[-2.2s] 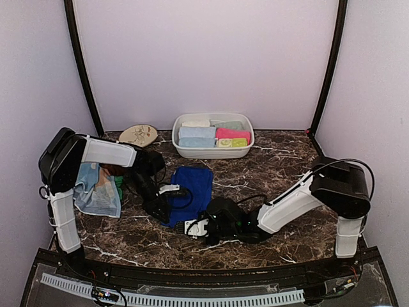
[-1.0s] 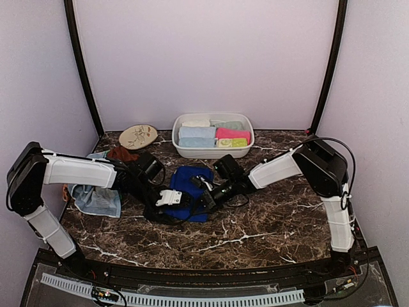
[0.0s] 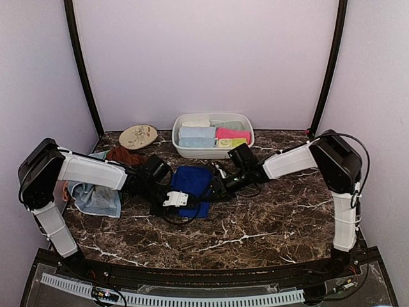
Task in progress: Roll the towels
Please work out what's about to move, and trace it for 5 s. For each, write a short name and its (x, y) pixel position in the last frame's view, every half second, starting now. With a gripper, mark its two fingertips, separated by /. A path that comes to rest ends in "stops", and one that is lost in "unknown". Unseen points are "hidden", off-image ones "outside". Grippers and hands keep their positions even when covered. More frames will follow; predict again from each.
dark blue towel: (190, 191) (187, 195) (182, 200) (182, 200) (182, 199) (183, 200) (183, 198) (185, 199) (186, 198) (187, 197) (186, 201)
robot's left gripper: (178, 210)/(177, 212) (172, 220)/(171, 222) (170, 219)/(169, 221) (170, 218)/(170, 220) (169, 217)/(168, 221) (155, 201)/(154, 211) (162, 206)/(159, 219) (176, 206)/(173, 219) (177, 207)/(176, 214) (177, 209)/(177, 213) (177, 214)/(176, 216)
robot's right gripper: (201, 198)/(207, 200) (237, 162)/(257, 155) (214, 225)/(220, 200) (183, 233)/(181, 215) (181, 222)/(180, 215) (183, 218)/(183, 216) (185, 209)/(185, 208) (184, 211)/(185, 211) (185, 207)/(188, 207) (215, 187)/(222, 181) (201, 231)/(201, 216)

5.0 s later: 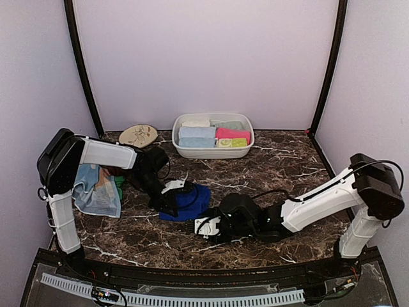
dark blue towel: (186, 201) (186, 202) (185, 200) (185, 197) (188, 198) (188, 198) (188, 197) (189, 196) (190, 194) (192, 192) (197, 192)
robot's left gripper: (177, 214)/(177, 216) (177, 214)/(176, 216) (162, 203)/(161, 210) (159, 201)/(157, 211) (178, 196)/(177, 204) (181, 200)/(181, 201) (184, 201)/(184, 202) (185, 202)/(185, 203) (171, 190)/(171, 200) (161, 190)/(161, 203) (184, 190)/(182, 205)
robot's right gripper: (199, 230)/(199, 216) (187, 223)/(184, 210) (183, 208)/(183, 206) (186, 203)/(186, 202) (186, 202)/(186, 202) (197, 204)/(202, 199) (202, 220)/(206, 205) (192, 217)/(191, 202) (191, 205)/(192, 201) (191, 198)/(192, 196) (195, 194)/(196, 194)

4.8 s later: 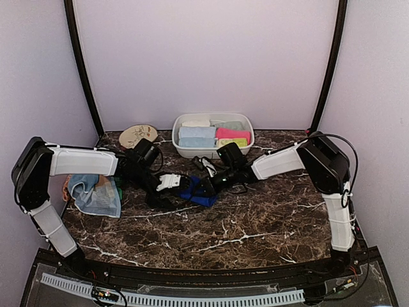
dark blue towel: (196, 191) (199, 192) (203, 192) (206, 189) (207, 186) (208, 179) (209, 172) (211, 171) (212, 171) (212, 171) (211, 175)
robot's left gripper: (177, 193)/(174, 208) (188, 189)/(186, 202) (192, 191)/(190, 201) (194, 191)/(192, 200) (193, 188)/(192, 196) (189, 184)/(188, 192) (165, 181)/(165, 190) (169, 175)/(170, 185) (199, 165)/(201, 175) (204, 168)/(206, 176) (206, 174)/(206, 177)
robot's right gripper: (193, 195)/(195, 194) (196, 194)/(198, 194) (204, 190)/(209, 189) (220, 202)/(226, 191) (205, 208)/(208, 192) (199, 195)/(202, 185) (211, 188)/(215, 186) (209, 168)/(218, 159) (232, 157)/(243, 149) (231, 165)/(240, 157) (230, 165)/(239, 158)

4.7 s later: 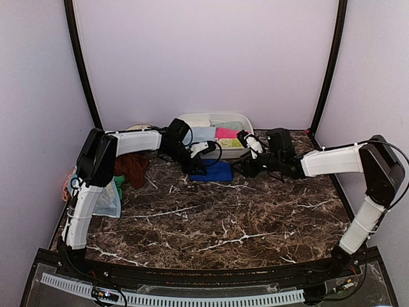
dark blue towel: (212, 170) (210, 180) (206, 188) (201, 196) (200, 195) (201, 188) (201, 186) (203, 186) (205, 185) (201, 167) (187, 116)
robot's left gripper: (206, 171)/(207, 175) (205, 181)/(205, 182) (194, 200)/(194, 201) (193, 201)/(194, 202) (191, 199)/(192, 201) (164, 180)/(168, 187) (183, 180)/(183, 197) (202, 176)/(200, 195) (203, 175)/(201, 191) (198, 176)/(197, 179) (165, 108)/(167, 111)
robot's right gripper: (232, 166)/(240, 159) (229, 166)/(237, 161) (226, 192)/(233, 177) (215, 218)/(214, 198) (202, 203)/(202, 196) (201, 192)/(202, 189) (200, 186)/(202, 186) (201, 184)/(202, 185) (202, 183)/(203, 185) (201, 176)/(205, 181) (252, 118)/(267, 124)

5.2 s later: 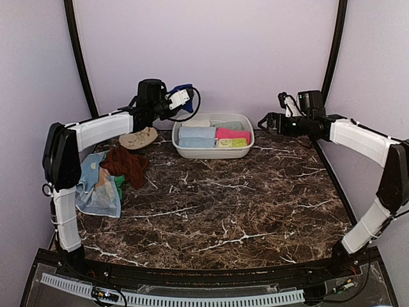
dark blue towel: (183, 98) (199, 122) (198, 134) (192, 134) stops
light blue polka-dot towel: (95, 187) (95, 187) (95, 187) (95, 187) (95, 187) (95, 187) (95, 187) (96, 187) (97, 184) (98, 112) (136, 120)
robot's left gripper: (174, 98)/(175, 101) (192, 132)/(192, 135) (190, 127)/(193, 143) (181, 113)/(186, 135) (92, 125)/(105, 140) (83, 184)/(95, 193) (72, 175)/(84, 186) (80, 188)/(86, 193) (81, 161)/(81, 162) (66, 47)/(67, 48) (110, 42)/(111, 42)
robot's right gripper: (259, 125)/(277, 128) (267, 147)/(287, 148) (266, 146)/(285, 147) (269, 140)/(288, 142) (268, 146)/(287, 150) (242, 162)/(261, 160) (236, 175)/(253, 172) (237, 176)/(252, 172) (239, 174)/(251, 171) (236, 168)/(248, 166) (240, 169)/(252, 167)

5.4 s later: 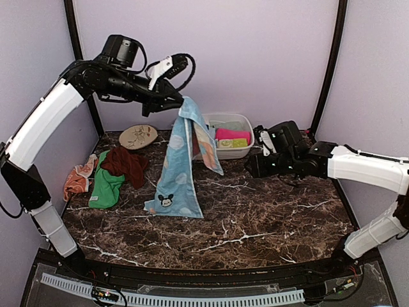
light blue polka-dot towel: (183, 166) (210, 197) (217, 207) (218, 207) (217, 205) (216, 202) (208, 172) (191, 182) (192, 185) stops
robot's left gripper: (186, 103)/(186, 104) (202, 160)/(202, 180) (150, 191)/(155, 202) (153, 189)/(160, 199) (161, 191)/(162, 191) (162, 170)/(163, 171) (159, 118)/(160, 118) (155, 128)/(155, 129) (152, 132)/(152, 133) (150, 134)/(150, 135) (149, 134)/(149, 135)
robot's right gripper: (245, 166)/(258, 164) (262, 162)/(276, 160) (262, 180)/(275, 177) (262, 191)/(277, 188) (268, 209)/(283, 207) (273, 216)/(275, 216) (277, 157)/(277, 157) (233, 246)/(248, 231) (245, 196)/(259, 193) (226, 188)/(237, 185) (224, 188)/(231, 187)

